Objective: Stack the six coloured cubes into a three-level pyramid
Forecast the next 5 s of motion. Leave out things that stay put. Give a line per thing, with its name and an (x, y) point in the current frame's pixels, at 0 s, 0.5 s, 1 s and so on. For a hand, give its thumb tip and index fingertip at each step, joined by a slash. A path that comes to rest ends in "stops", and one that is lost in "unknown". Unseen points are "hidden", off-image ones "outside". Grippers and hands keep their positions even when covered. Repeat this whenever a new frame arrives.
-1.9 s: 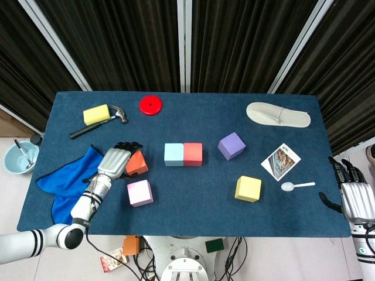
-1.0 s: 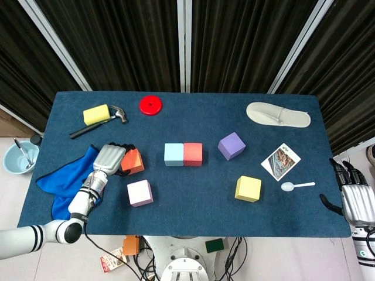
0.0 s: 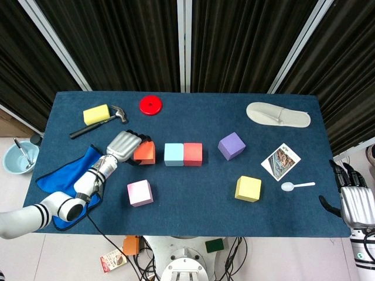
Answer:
orange cube: (144, 153) (149, 154) (151, 154) (152, 154) (153, 155) (154, 155) (154, 155) (154, 155) (154, 155) (161, 153) (161, 153)
left robot hand: (141, 162)/(151, 139) (146, 162)/(155, 140) (148, 162)/(157, 140) (150, 163)/(159, 141) (151, 163)/(161, 141) (155, 164)/(162, 142) (155, 166)/(162, 142) (148, 165)/(154, 137) (139, 164)/(149, 135) (150, 160)/(158, 132) (139, 153)/(146, 125)

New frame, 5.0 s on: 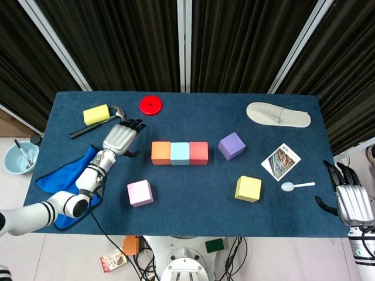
pink cube: (140, 193) (140, 193) (140, 193) (140, 193) (140, 193) (136, 171) (152, 150) (163, 144) (169, 146) stops
left robot hand: (139, 153)/(146, 125) (116, 164)/(121, 134) (130, 189)/(133, 159) (137, 203)/(144, 172) (140, 205)/(146, 178) (135, 184)/(142, 158) (149, 161)/(161, 136) (163, 154)/(171, 128) (168, 156)/(177, 131) stops
right robot hand: (316, 197)/(324, 161) (282, 181)/(275, 145) (267, 173)/(255, 138) (282, 180)/(276, 143) (288, 183)/(284, 145) (300, 187)/(300, 148) (308, 191)/(312, 152) (306, 191)/(311, 152) (308, 193)/(313, 154) stops

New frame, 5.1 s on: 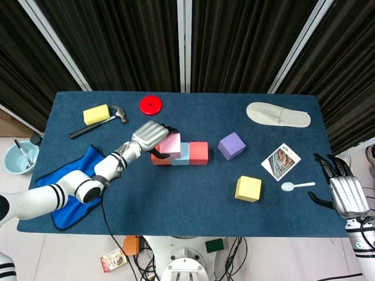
left robot hand: (169, 156)/(178, 132) (169, 156)/(178, 132) (169, 156)/(178, 132) (172, 156)/(177, 132) (170, 157)/(178, 132) (168, 157)/(179, 131) (167, 157)/(177, 133) (167, 156)/(177, 132) (166, 157)/(180, 132) (161, 153)/(173, 124) (128, 162)/(134, 129)
right robot hand: (309, 193)/(315, 154) (309, 192)/(315, 154) (309, 192)/(315, 154) (309, 193)/(315, 154) (309, 193)/(316, 154) (310, 193)/(317, 155) (311, 194)/(317, 155) (311, 193)/(317, 155) (311, 193)/(318, 155) (308, 191)/(311, 152) (275, 199)/(267, 160)

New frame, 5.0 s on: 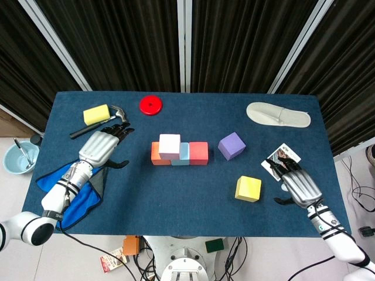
yellow cube: (248, 189) (248, 189) (247, 186) (231, 154) (208, 142) (198, 144) (192, 145) (193, 145) (192, 145) stops
left robot hand: (128, 162)/(134, 129) (125, 173)/(131, 140) (121, 173)/(125, 139) (114, 173)/(114, 139) (109, 177)/(111, 143) (109, 178)/(111, 144) (109, 178)/(111, 145) stops
right robot hand: (275, 199)/(267, 160) (257, 205)/(255, 169) (251, 197)/(249, 173) (238, 165)/(231, 140) (216, 152)/(207, 128) (205, 153)/(196, 130) (199, 154)/(191, 131) (201, 156)/(189, 128) (200, 155)/(190, 127) stops

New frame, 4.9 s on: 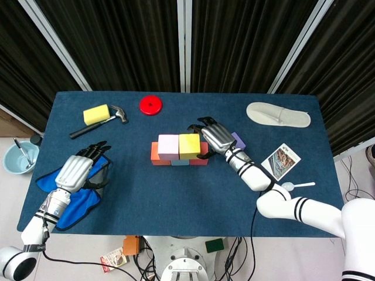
right robot hand: (197, 156)/(187, 129) (200, 156)/(189, 125) (198, 160)/(185, 124) (184, 161)/(170, 125) (174, 160)/(159, 125) (174, 159)/(159, 124) (174, 159)/(159, 125) (176, 161)/(160, 127) (177, 162)/(162, 127) stops

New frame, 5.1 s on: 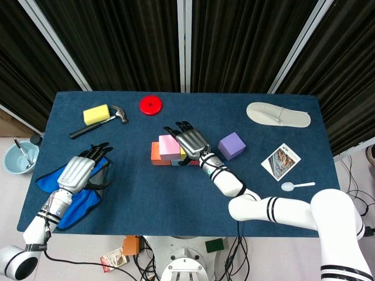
purple cube: (231, 146) (231, 146) (231, 146) (231, 146) (232, 146) (232, 145) (226, 139) (200, 136) (184, 135) stops
left robot hand: (111, 183)/(112, 148) (111, 183)/(113, 148) (110, 182)/(112, 148) (109, 181)/(111, 147) (108, 180)/(109, 147) (107, 182)/(108, 148) (104, 185)/(106, 151) (102, 188)/(106, 153) (102, 188)/(104, 153) stops
right robot hand: (179, 163)/(164, 128) (180, 161)/(166, 125) (228, 158)/(213, 123) (247, 155)/(230, 124) (240, 153)/(222, 126) (239, 152)/(228, 130) (233, 149)/(225, 123) (207, 146)/(200, 117) (191, 145)/(182, 117) (190, 152)/(173, 115) (197, 147)/(178, 117)

